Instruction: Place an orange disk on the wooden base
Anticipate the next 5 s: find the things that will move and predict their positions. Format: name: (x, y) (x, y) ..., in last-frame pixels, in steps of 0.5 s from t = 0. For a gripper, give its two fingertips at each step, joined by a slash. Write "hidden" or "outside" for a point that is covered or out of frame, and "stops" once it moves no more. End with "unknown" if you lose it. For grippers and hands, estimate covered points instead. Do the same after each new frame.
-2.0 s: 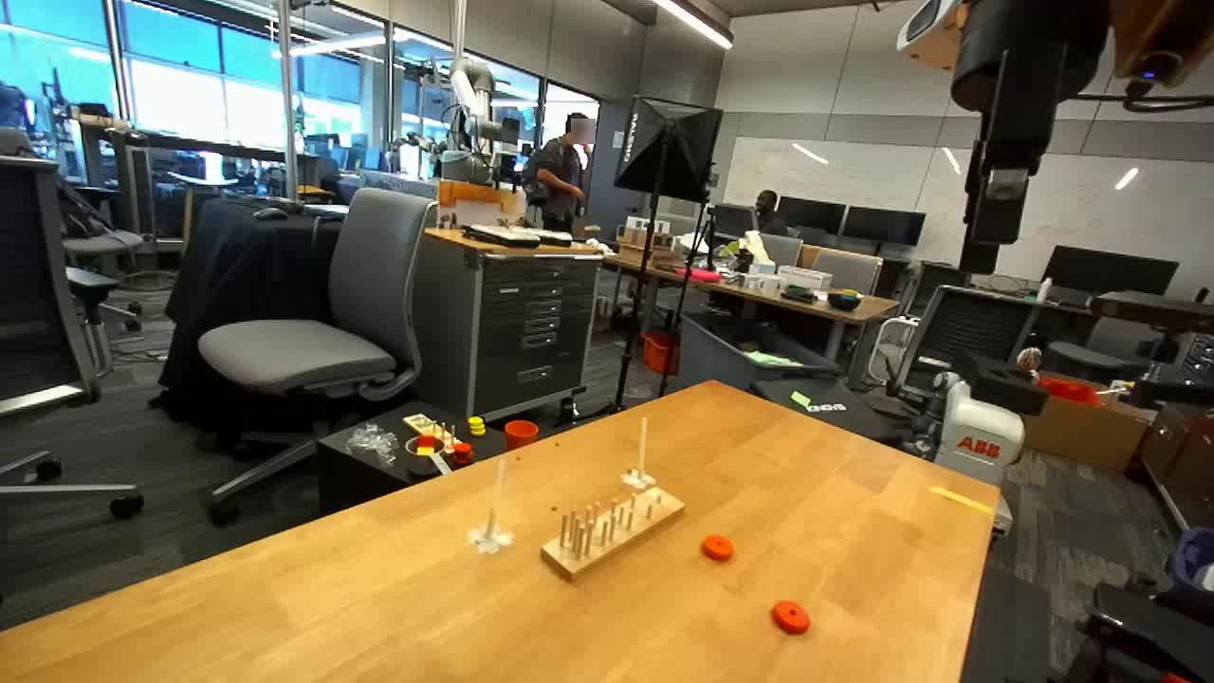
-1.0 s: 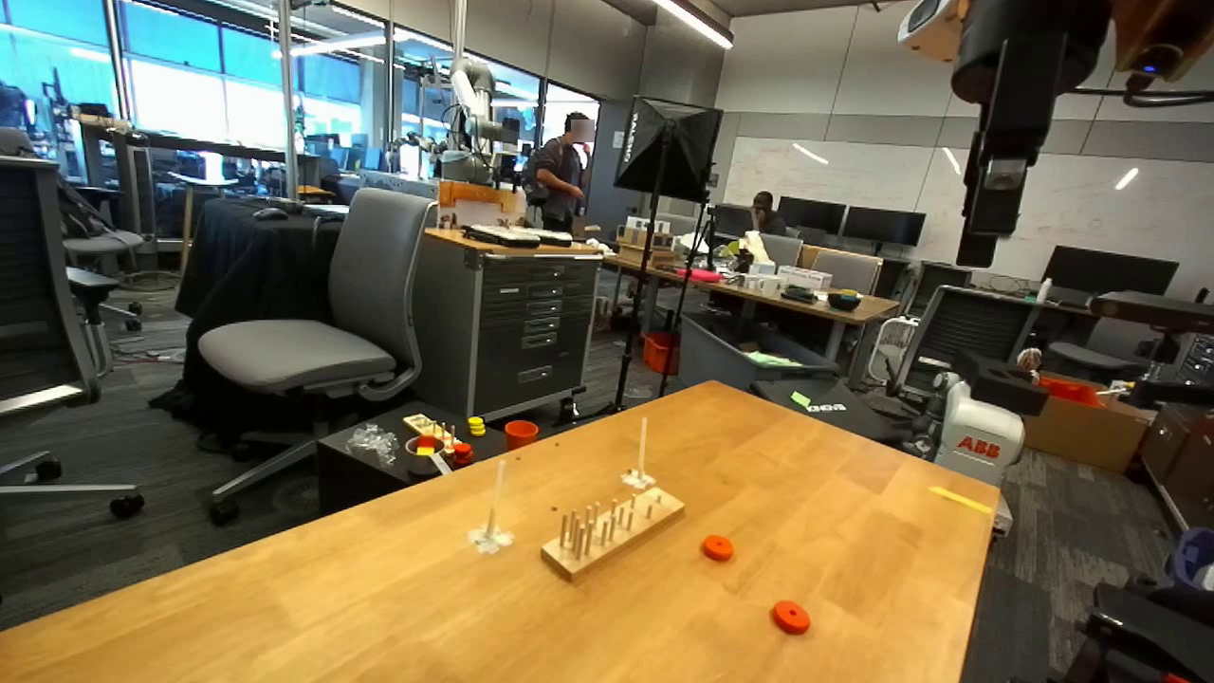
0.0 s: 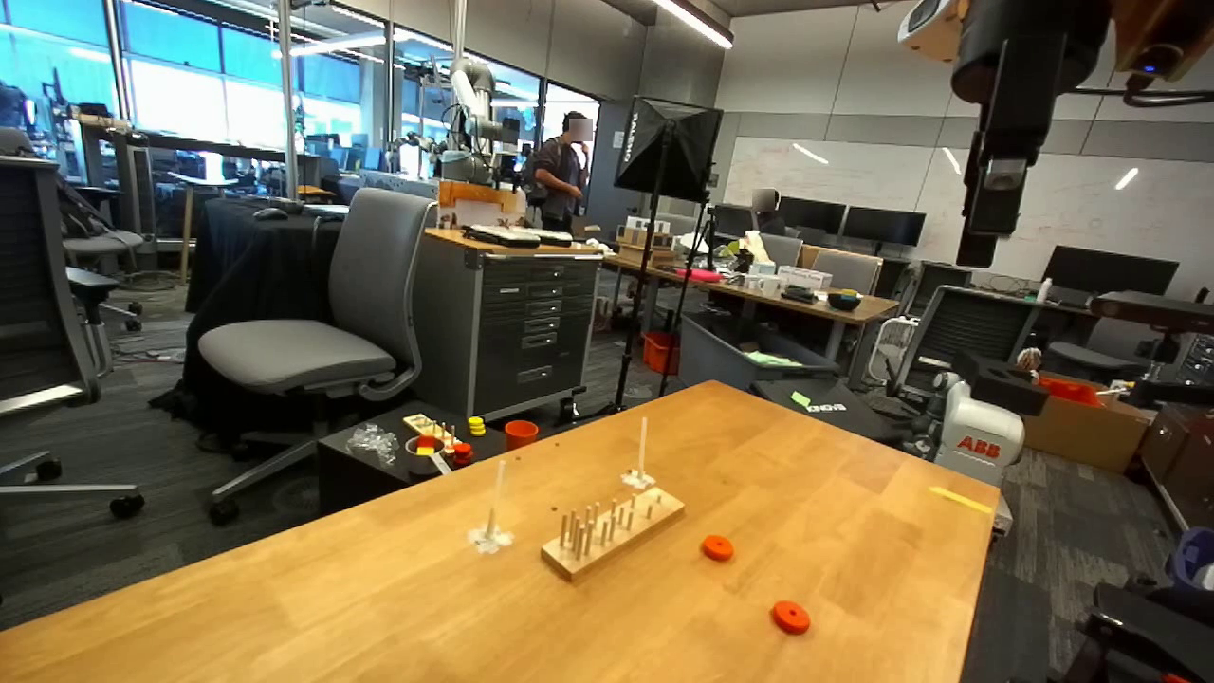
gripper: (972, 263)/(988, 234) (972, 263)/(988, 234) (972, 263)/(988, 234) (972, 263)/(988, 234) (965, 273)/(975, 248) (873, 333)/(832, 332) (867, 355)/(814, 362) (863, 384)/(810, 396) (843, 424)/(788, 438) (830, 451)/(774, 464) (826, 459)/(771, 473)

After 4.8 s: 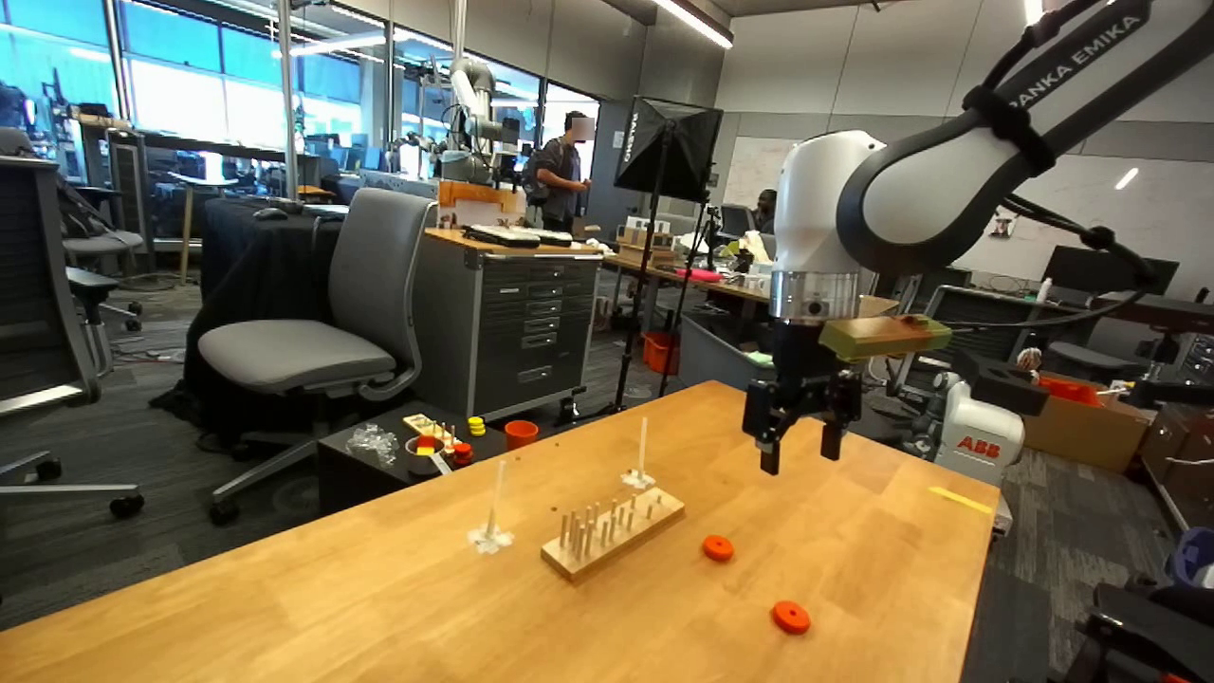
gripper: (827, 457)/(771, 472) (816, 474)/(759, 489) (783, 503)/(724, 516) (766, 528)/(707, 540) (781, 527)/(725, 548) (791, 519)/(743, 550) (824, 485)/(793, 532) (827, 485)/(796, 532) (799, 500)/(784, 554) (777, 503)/(779, 563) (776, 508)/(784, 568)

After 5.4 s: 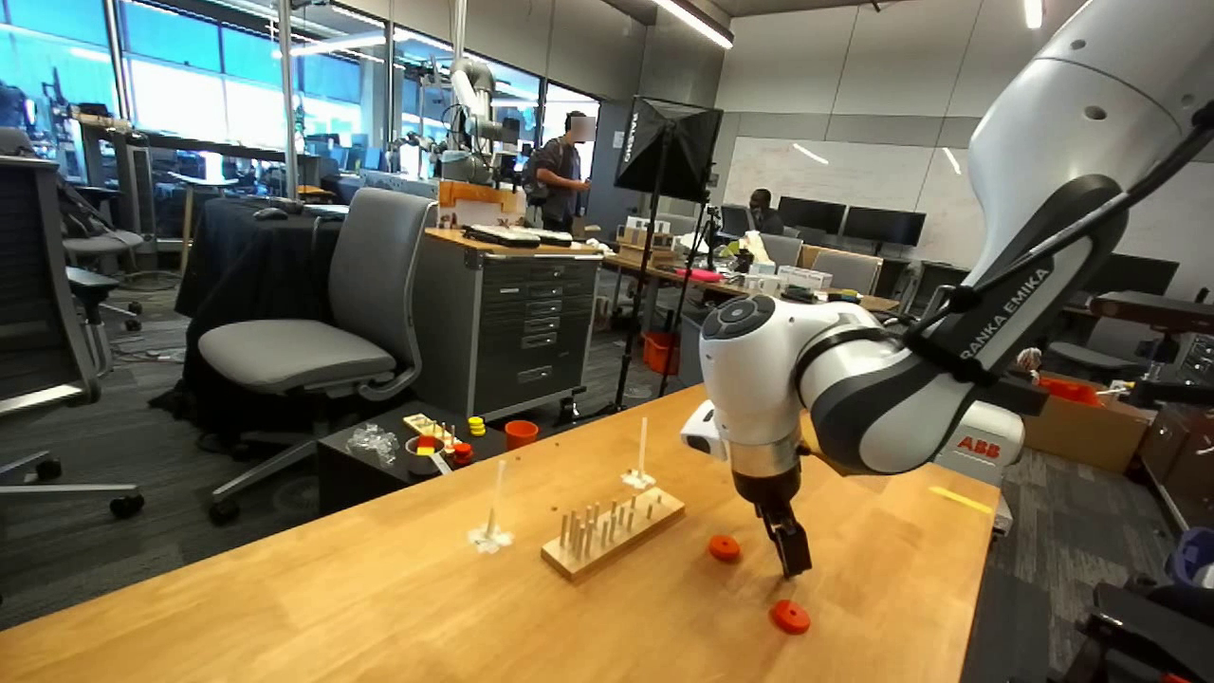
gripper: (763, 516)/(790, 571) (745, 517)/(791, 558) (742, 516)/(792, 553) (740, 519)/(787, 557) (734, 524)/(783, 564) (729, 529)/(781, 569) (720, 541)/(772, 583) (712, 551)/(763, 595) (712, 551)/(757, 594) (720, 557)/(741, 580) (714, 555)/(731, 577)

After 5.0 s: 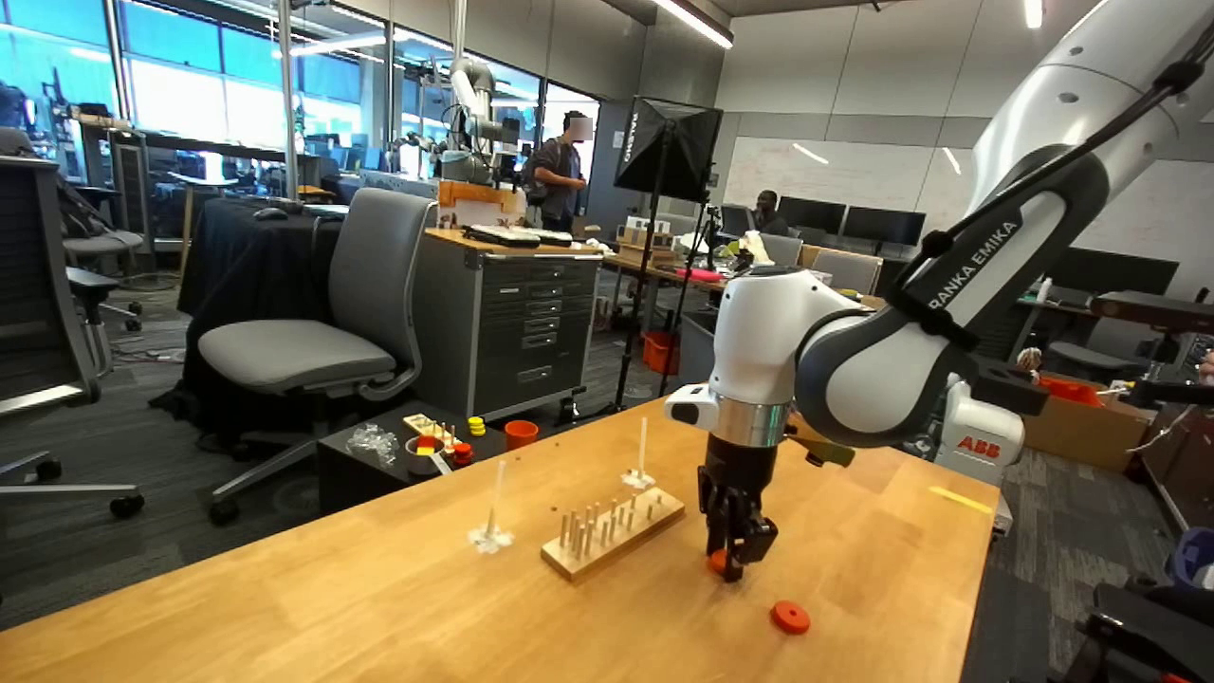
orange disk: (725, 563) (721, 558) (714, 543) (700, 524) (684, 512) (673, 505) (663, 501) (657, 500) (653, 502) (650, 507) (648, 512)
gripper: (714, 555)/(731, 577) (705, 555)/(717, 577) (710, 536)/(715, 552) (698, 521)/(697, 534) (683, 509)/(677, 520) (674, 505)/(665, 514) (665, 498)/(655, 506) (662, 499)/(651, 506) (658, 501)/(646, 508) stops

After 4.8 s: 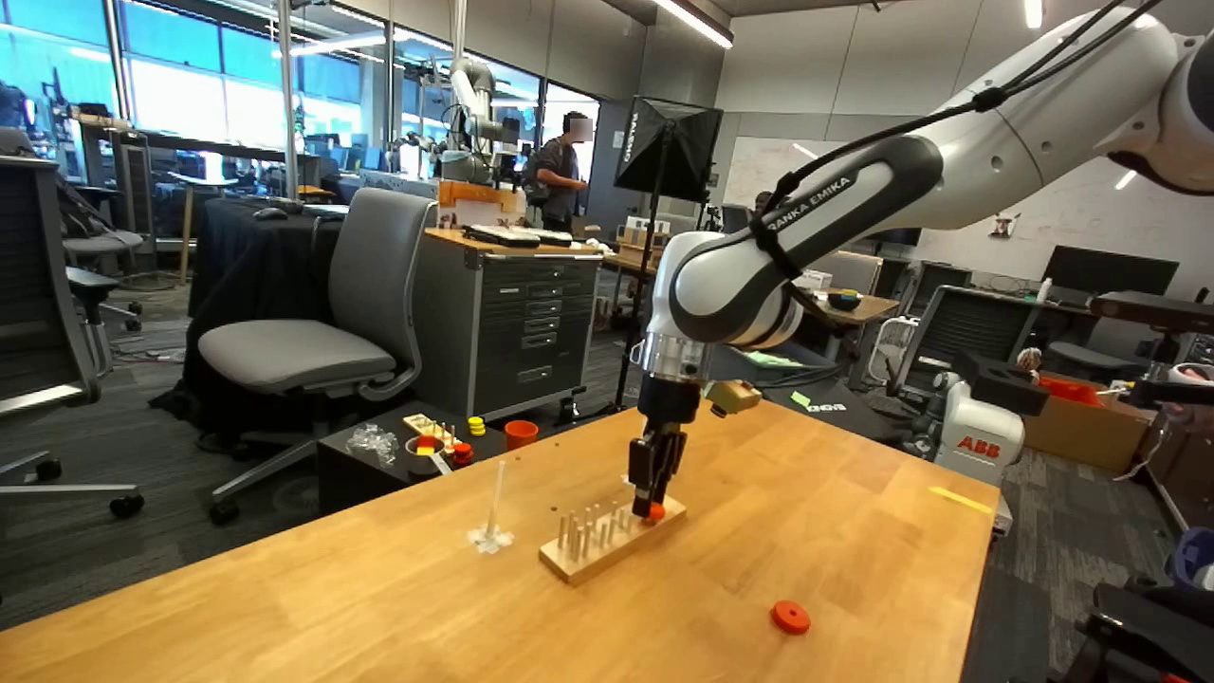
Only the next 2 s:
gripper: (654, 508)/(642, 516) (655, 507)/(640, 517) (676, 509)/(656, 528) (694, 499)/(678, 520) (711, 457)/(694, 477)

